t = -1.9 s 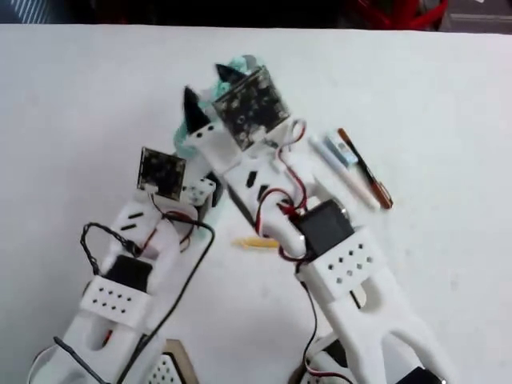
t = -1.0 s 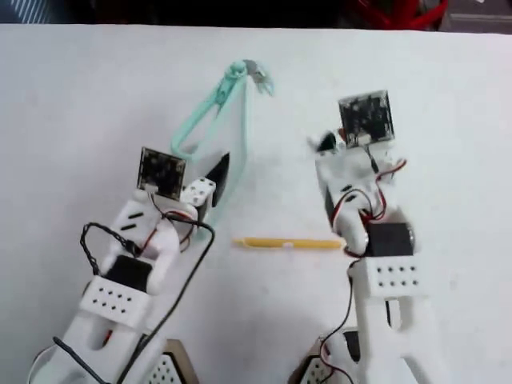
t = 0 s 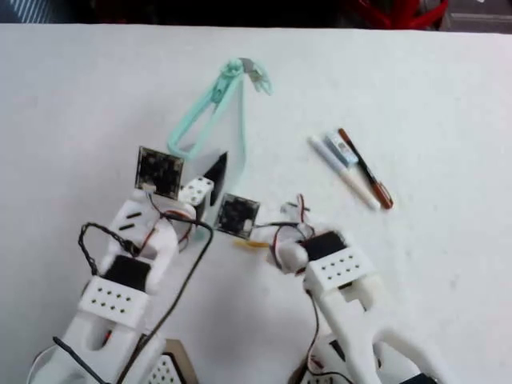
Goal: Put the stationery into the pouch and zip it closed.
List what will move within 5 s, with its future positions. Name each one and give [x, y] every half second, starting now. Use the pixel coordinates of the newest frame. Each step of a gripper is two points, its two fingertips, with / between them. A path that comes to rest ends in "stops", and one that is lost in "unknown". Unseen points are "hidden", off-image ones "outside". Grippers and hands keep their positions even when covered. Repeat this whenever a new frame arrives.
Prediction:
yellow pen: [288, 243] [291, 235] [295, 227] [328, 190] [329, 156] [285, 130] [234, 100] [183, 69] [198, 73] [221, 86] hidden
right gripper: [270, 253]/[272, 232] [274, 240]/[276, 224] [277, 227]/[281, 217] [318, 187]/[326, 182] [323, 156]/[334, 154] [278, 134]/[290, 129] [227, 104]/[240, 97] [176, 74]/[189, 65] [189, 76]/[204, 67] [206, 80]/[234, 68] [202, 69]/[237, 55]

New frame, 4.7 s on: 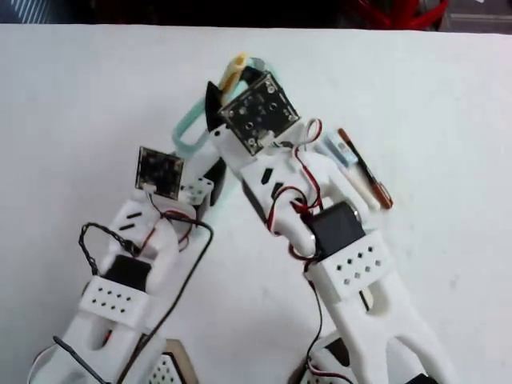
white and lavender pen: [344, 173] [344, 173] [344, 173] [344, 173] [344, 173] [344, 173] [344, 173] [344, 173] [338, 181] [331, 189] [330, 190]
blue and white eraser: [340, 149] [340, 149] [340, 149] [340, 149] [340, 149] [340, 149] [340, 149] [340, 149] [338, 154] hidden [277, 156]
right gripper: [209, 81]/[244, 66] [198, 61]/[232, 47] [186, 41]/[220, 28] [227, 67]/[257, 56] [280, 106]/[306, 96] [334, 144]/[355, 136] [332, 146]/[353, 139] [331, 148]/[351, 142] [330, 155]/[349, 149] [314, 153]/[330, 148] [310, 155]/[323, 150]

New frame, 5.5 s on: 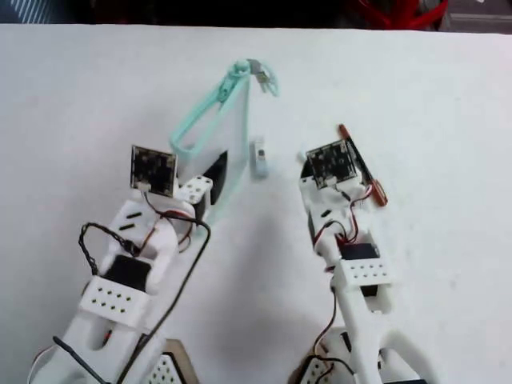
white and lavender pen: [330, 190] [330, 190] [330, 190] [330, 190] hidden hidden [306, 101] [248, 60] [192, 43] [199, 78] hidden
right gripper: [310, 157]/[322, 153] [314, 156]/[335, 150] [306, 174]/[328, 164] [306, 174]/[320, 166] [313, 160]/[326, 154] [321, 146]/[332, 143] [301, 90]/[318, 85] [222, 34]/[249, 24] [162, 19]/[189, 5] [173, 53]/[193, 42] [236, 56]/[264, 47]

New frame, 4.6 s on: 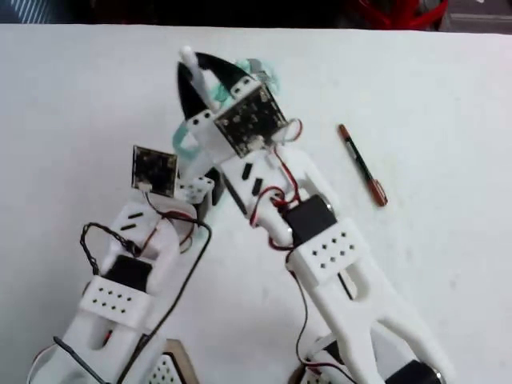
mint green mesh zipper pouch: [217, 144] [212, 143] [206, 141] [199, 140] [196, 139] [196, 139] [197, 139] [200, 140] [200, 140] [204, 140] [211, 140]
blue and white eraser: hidden hidden [259, 158] [259, 158] [261, 158] [263, 159] [265, 160] hidden hidden hidden [220, 98]
left gripper: [211, 144]/[230, 150] [206, 143]/[225, 149] [201, 141]/[219, 147] [192, 138]/[211, 143] [189, 137]/[207, 142] [189, 137]/[208, 142] [191, 137]/[209, 142] [198, 138]/[217, 144] [200, 139]/[220, 147] [204, 140]/[223, 149] [210, 142]/[228, 152]
right gripper: [178, 62]/[196, 52] [250, 54]/[281, 46] [302, 63]/[341, 55] [270, 132]/[300, 125] [258, 160]/[282, 153] [259, 159]/[279, 154] [265, 157]/[282, 154] [293, 149]/[310, 146] [297, 145]/[316, 141] [264, 124]/[283, 116] [215, 91]/[235, 75]

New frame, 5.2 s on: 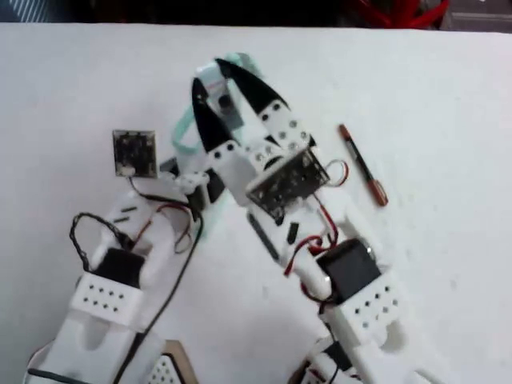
mint green mesh zipper pouch: [214, 141] [218, 142] [222, 144] [225, 145] [227, 147] [229, 149] [225, 146] [224, 145] [222, 144] [219, 142] [217, 141]
blue and white eraser: [220, 98] [216, 98] [211, 99] [211, 100] [215, 102] [222, 108] [216, 104] [216, 101] [212, 97] [206, 94] [200, 92]
right gripper: [195, 78]/[216, 58] [192, 82]/[211, 64] [188, 86]/[207, 69] [188, 89]/[206, 73] [193, 91]/[210, 75] [201, 96]/[219, 79] [194, 92]/[211, 76] [195, 87]/[212, 73] [195, 88]/[214, 71] [193, 90]/[216, 69] [187, 85]/[214, 62]

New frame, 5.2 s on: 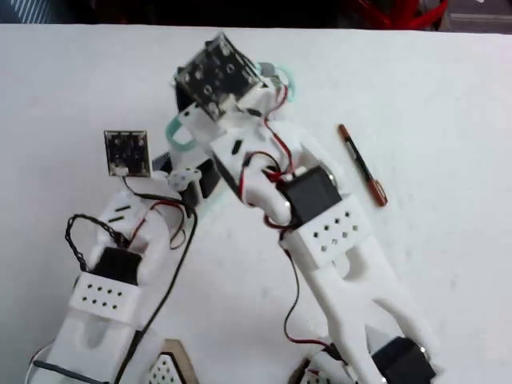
blue and white eraser: [198, 93] hidden [221, 98] [215, 106] [210, 114] hidden hidden hidden hidden hidden hidden
left gripper: [209, 138]/[227, 147] [210, 138]/[228, 147] [213, 140]/[231, 149] [211, 139]/[230, 148] [210, 139]/[229, 147] [209, 138]/[228, 147] [209, 138]/[227, 147] [198, 139]/[217, 146] stops
right gripper: [178, 72]/[206, 52] [156, 68]/[190, 50] [192, 68]/[226, 50] [198, 53]/[232, 35] [203, 38]/[238, 21] [246, 41]/[281, 27] [312, 56]/[348, 47] [350, 135]/[377, 132] [351, 152]/[379, 150] [342, 151]/[370, 146] [334, 150]/[360, 142]

